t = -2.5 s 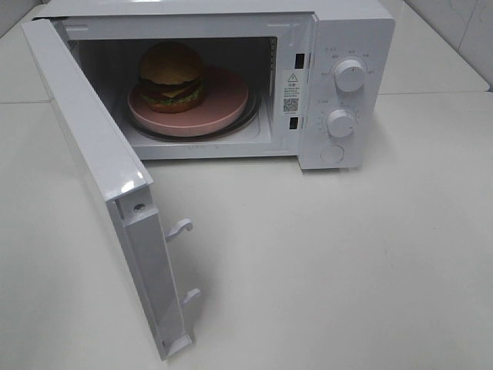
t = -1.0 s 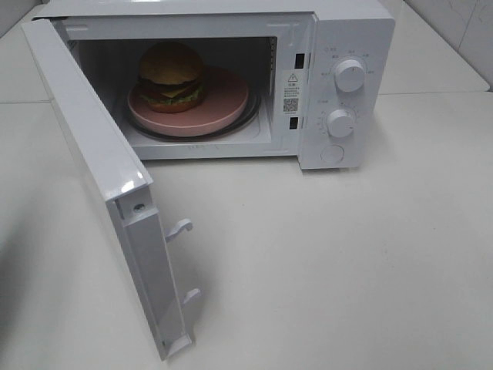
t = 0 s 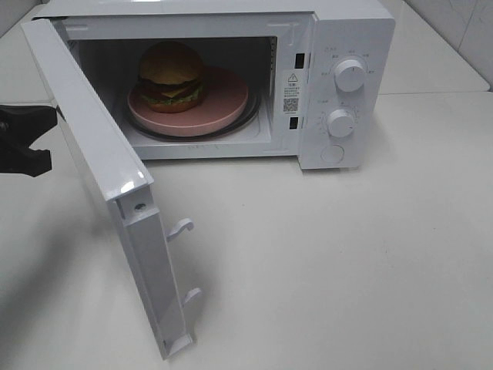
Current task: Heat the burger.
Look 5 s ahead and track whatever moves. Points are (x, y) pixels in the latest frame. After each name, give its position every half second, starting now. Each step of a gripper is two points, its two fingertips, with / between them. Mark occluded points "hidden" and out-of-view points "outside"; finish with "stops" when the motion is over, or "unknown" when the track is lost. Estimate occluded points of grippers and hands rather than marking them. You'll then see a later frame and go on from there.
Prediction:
white microwave door: (106, 177) (126, 168) (146, 155) (165, 139) (178, 120) (181, 108) (182, 100) stops
left gripper: (55, 113)/(56, 118) (69, 120)/(70, 126) (92, 120)/(93, 126) (111, 108)/(113, 113) (122, 87)/(125, 92) (150, 84)/(154, 88) (195, 84)/(200, 87) (227, 79)/(232, 82) (241, 77)/(247, 80) (229, 79)/(236, 84) (202, 156)/(207, 163)

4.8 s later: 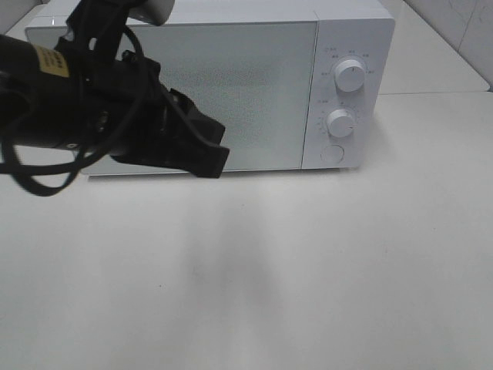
left gripper: (216, 128)/(222, 133) (180, 199)/(184, 207) outside outside outside outside outside outside outside outside outside

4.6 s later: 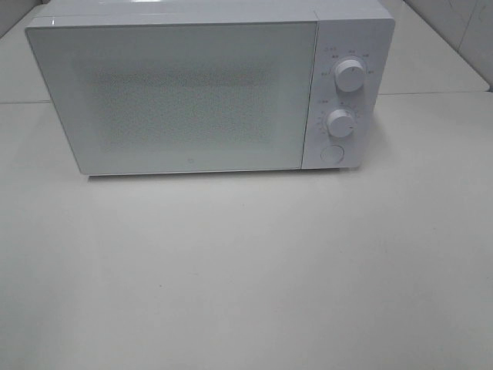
right gripper: outside outside outside (456, 89)/(491, 86) (421, 113)/(475, 109) (356, 134)/(417, 130) (320, 129)/(374, 126) (319, 124)/(370, 122) (318, 123)/(367, 121) (316, 124)/(365, 122) (315, 125)/(363, 123)

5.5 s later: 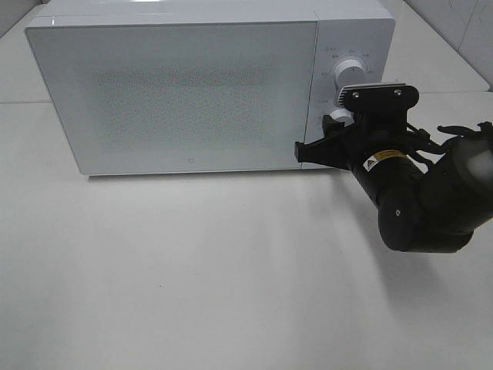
right gripper: (327, 123)/(354, 121) (327, 119)/(354, 124) (340, 111)/(341, 135) (344, 111)/(336, 136) (347, 111)/(332, 136) (341, 108)/(323, 141) (336, 103)/(316, 146) (344, 103)/(319, 153) (370, 111)/(344, 164) (405, 84)/(404, 138) outside

